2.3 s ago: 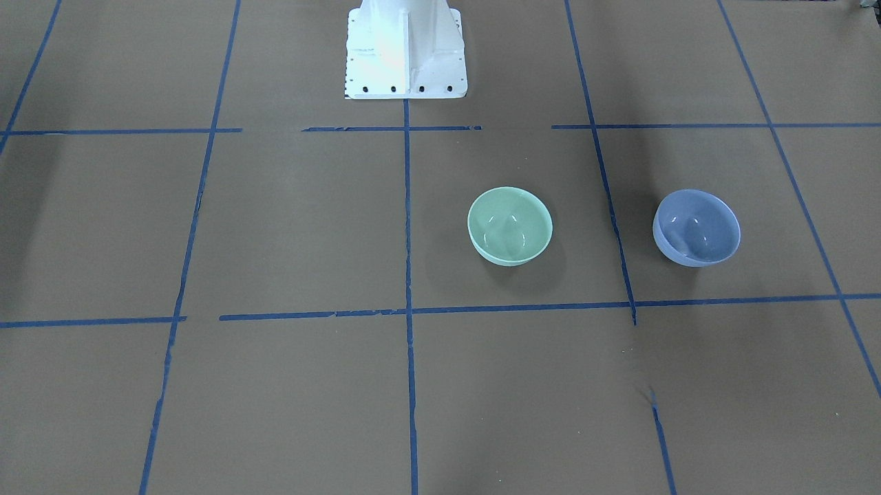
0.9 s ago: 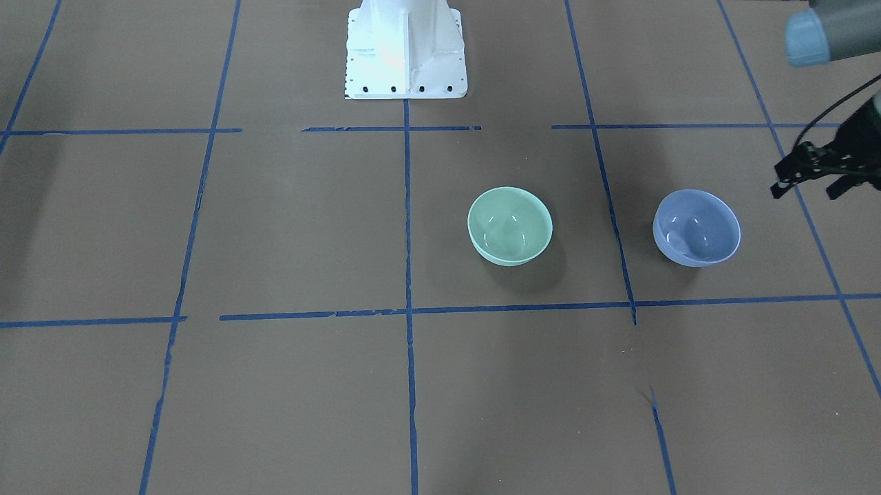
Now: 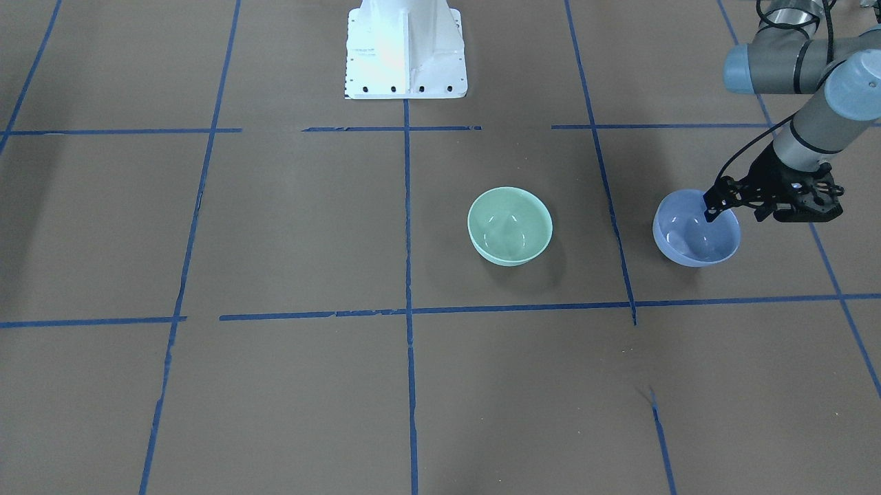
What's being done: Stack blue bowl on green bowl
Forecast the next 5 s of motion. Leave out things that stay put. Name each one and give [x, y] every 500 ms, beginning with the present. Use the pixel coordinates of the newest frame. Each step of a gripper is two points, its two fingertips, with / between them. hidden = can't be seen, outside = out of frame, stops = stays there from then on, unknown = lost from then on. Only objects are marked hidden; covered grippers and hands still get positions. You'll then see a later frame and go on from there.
blue bowl: [697, 228] [698, 228] [699, 228] [705, 213] [713, 192] [682, 183] [599, 190] [527, 198] [514, 207] [511, 212] [512, 217]
robot's left gripper: [753, 218]/[706, 217] [754, 224]/[711, 224] [740, 227]/[719, 228] [724, 222]/[721, 222] [745, 202]/[743, 202] [744, 177]/[742, 177] [618, 169]/[615, 169] [565, 192]/[563, 192] [551, 202]/[549, 202] stops

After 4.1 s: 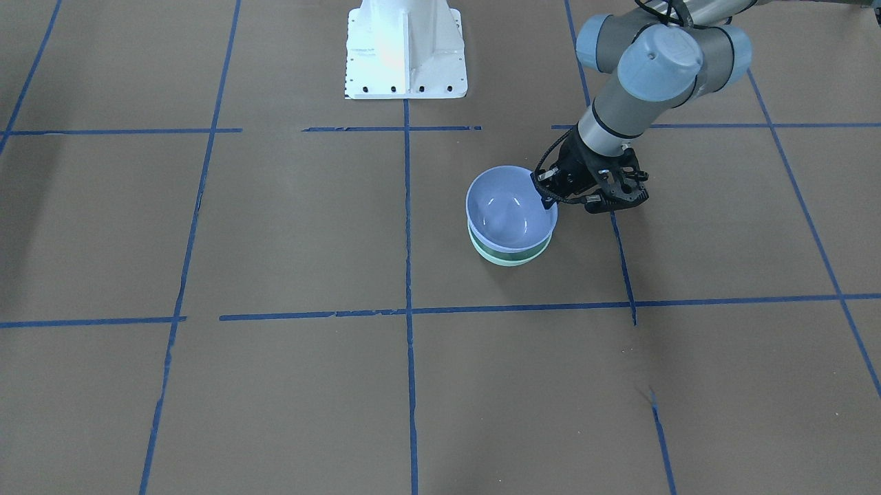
robot's left gripper: [548, 203]/[546, 204] [548, 203]/[546, 203] [552, 203]/[548, 203] [564, 201]/[536, 204] [605, 205]/[556, 205] [758, 218]/[694, 210] outside/[845, 190] outside outside outside outside

